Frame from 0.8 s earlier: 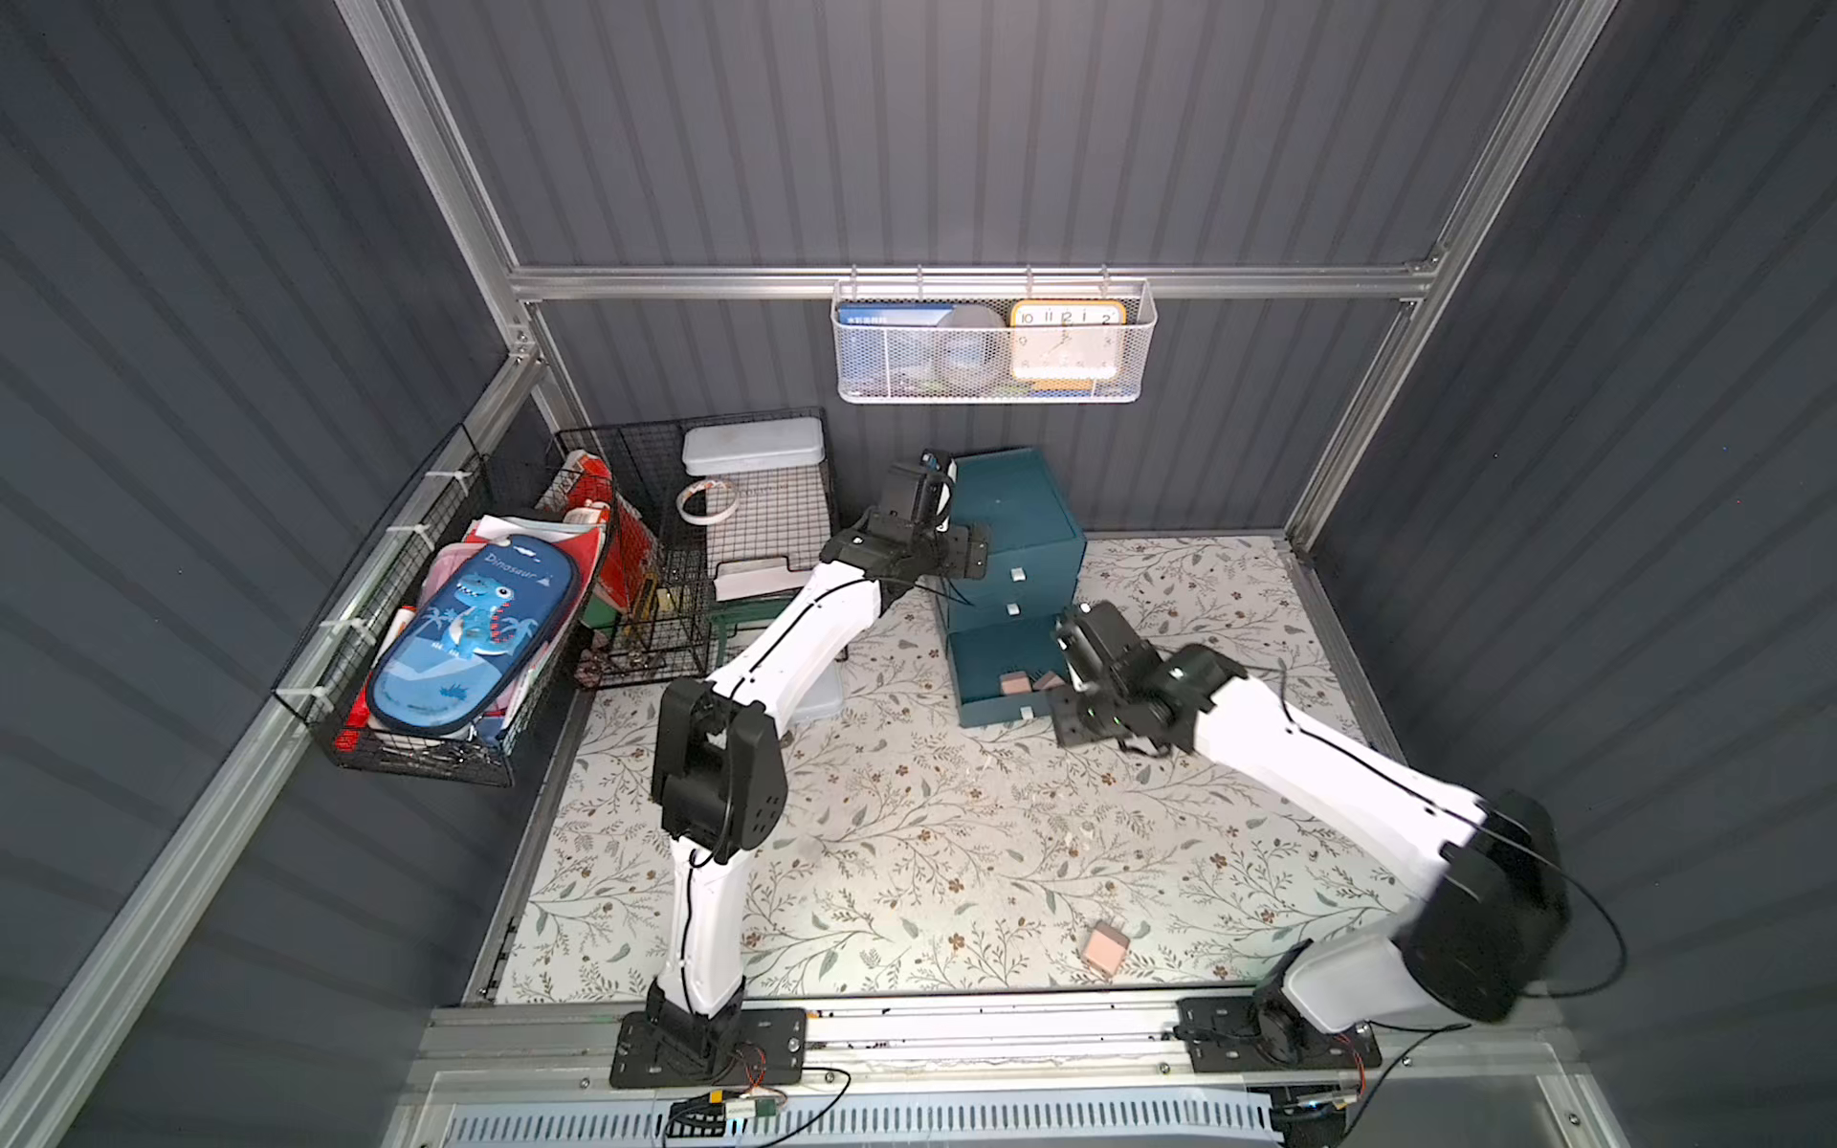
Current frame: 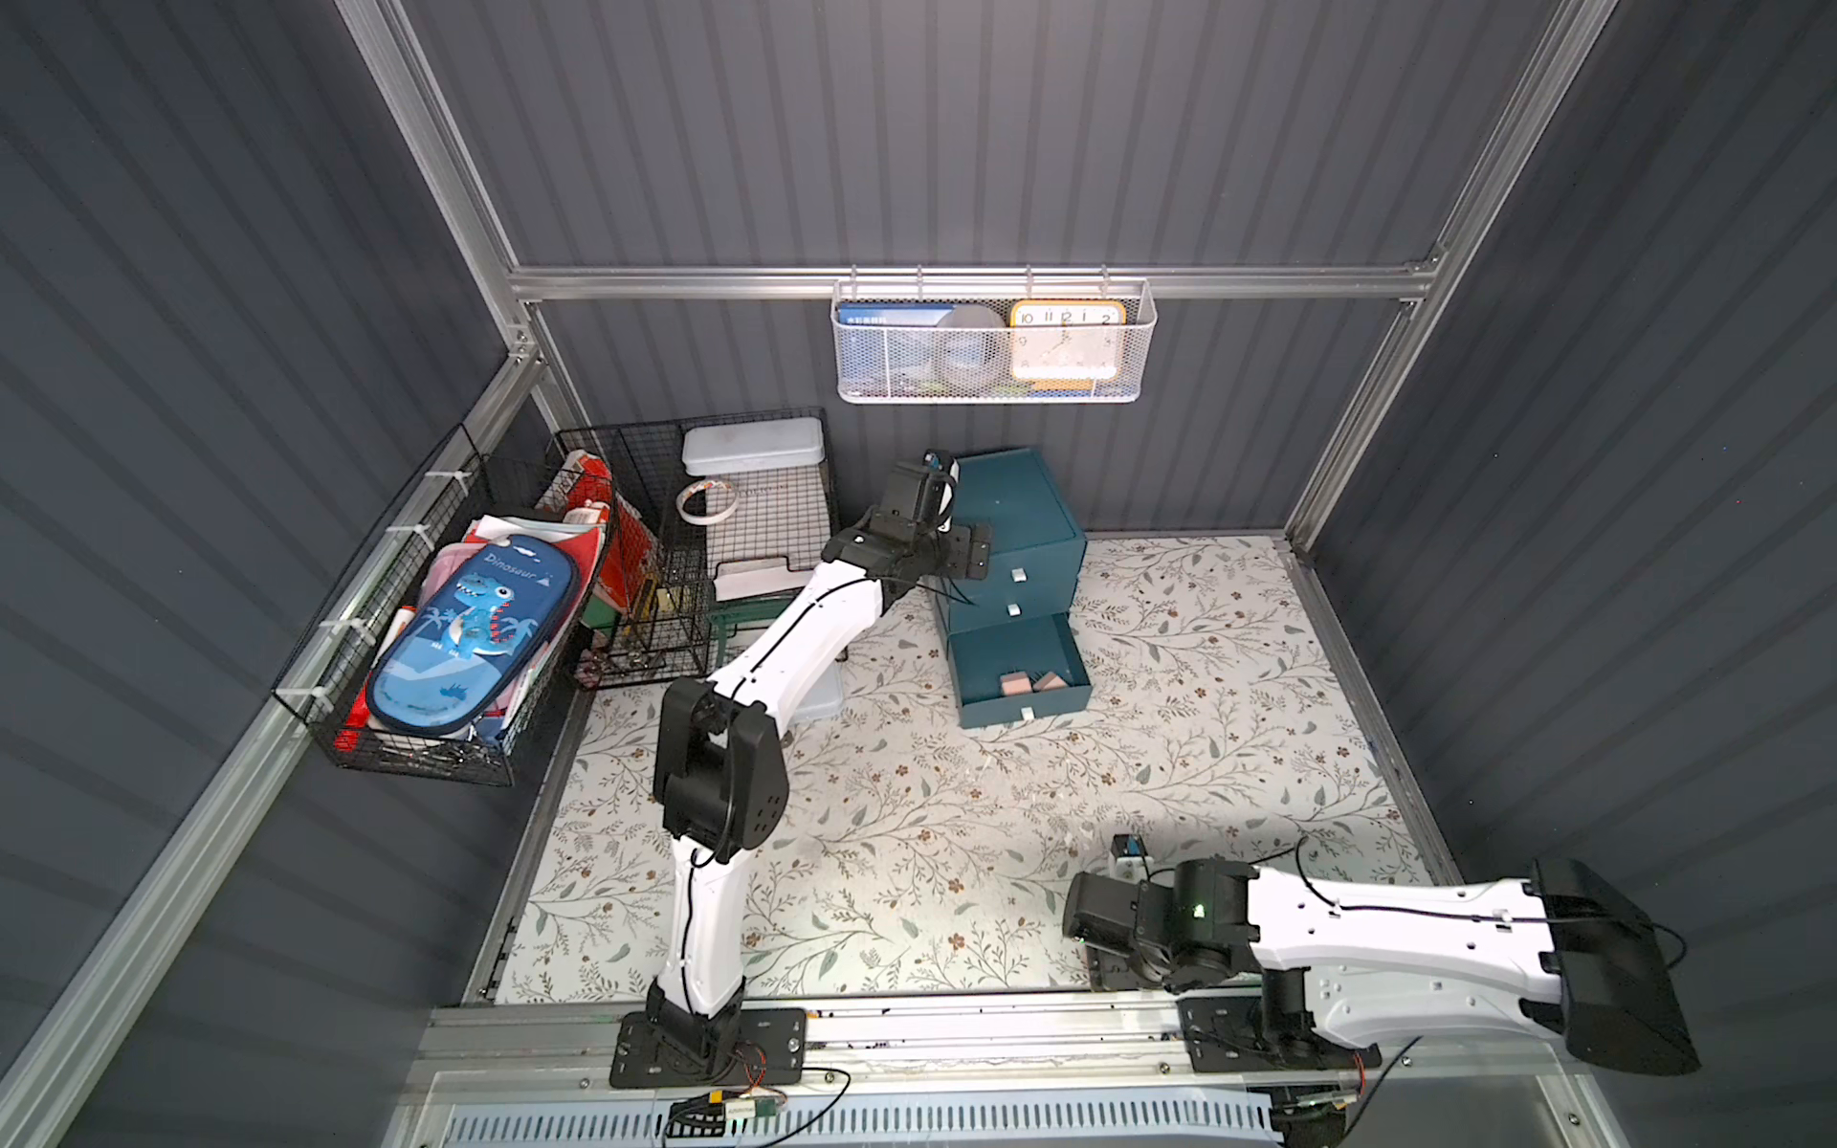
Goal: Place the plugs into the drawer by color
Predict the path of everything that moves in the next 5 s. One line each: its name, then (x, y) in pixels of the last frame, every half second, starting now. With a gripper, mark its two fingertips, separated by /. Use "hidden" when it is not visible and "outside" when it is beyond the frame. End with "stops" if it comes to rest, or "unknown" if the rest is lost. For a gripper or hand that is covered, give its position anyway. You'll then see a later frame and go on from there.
pink plug: hidden hidden (1082, 947) hidden hidden hidden hidden hidden (987, 692) (984, 674) hidden
teal drawer: (1019, 674) (1019, 674) (1019, 674) (1019, 674) (1019, 674) (1019, 674) (1019, 674) (1019, 674) (1019, 674) (1014, 653) (1007, 622)
robot's right gripper: (1095, 961)/(1152, 955) (1060, 938)/(1108, 935) (1041, 927)/(1087, 916) (1052, 936)/(1082, 927) (1015, 760)/(1045, 754) (962, 675)/(989, 668) (955, 673)/(985, 666) (983, 679)/(1004, 675) (1019, 729)/(1020, 729) (1002, 693)/(1002, 693) (989, 632)/(990, 633)

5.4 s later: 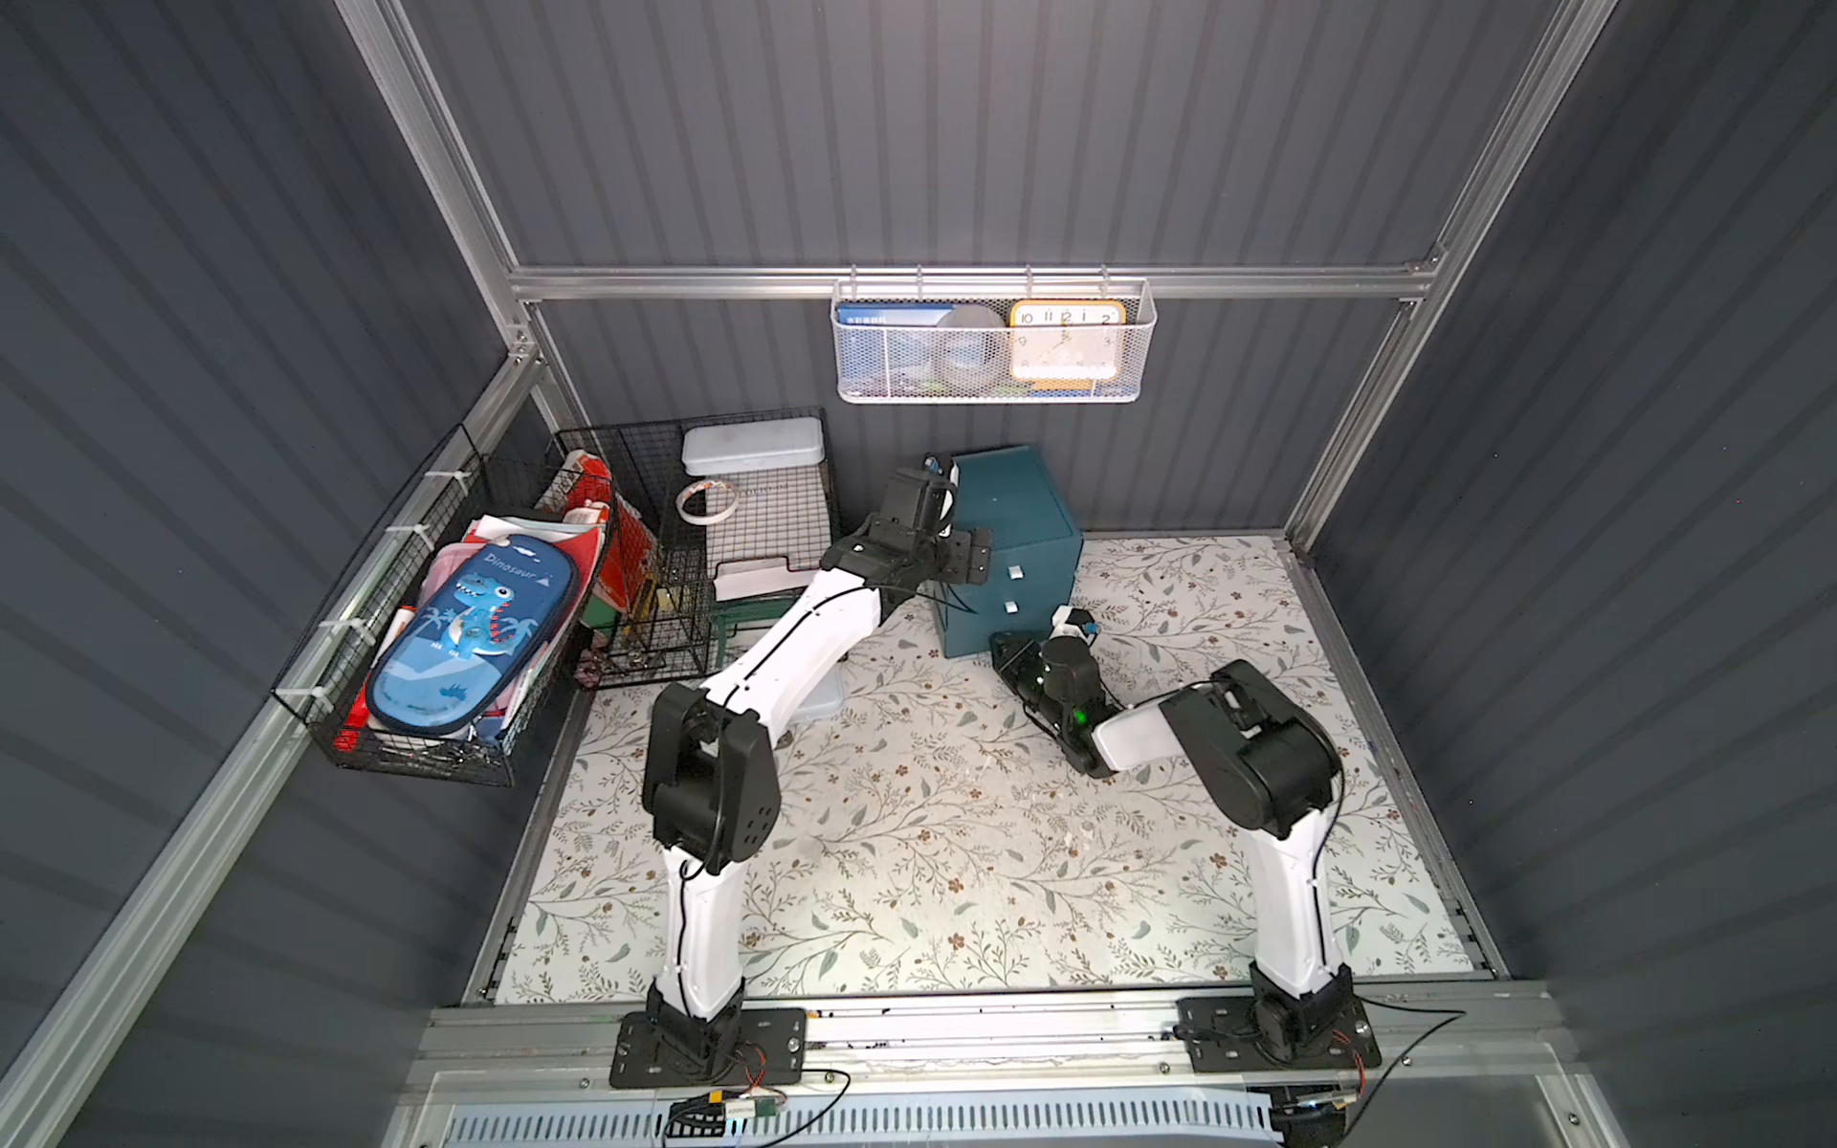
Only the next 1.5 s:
robot's left gripper: (924, 534)/(987, 546) (825, 555)/(905, 575) (725, 701)/(793, 712) (712, 666)/(779, 664)
robot's right gripper: (989, 637)/(994, 641) (1080, 622)/(1145, 623) (1192, 713)/(1263, 719) (1190, 676)/(1257, 684)

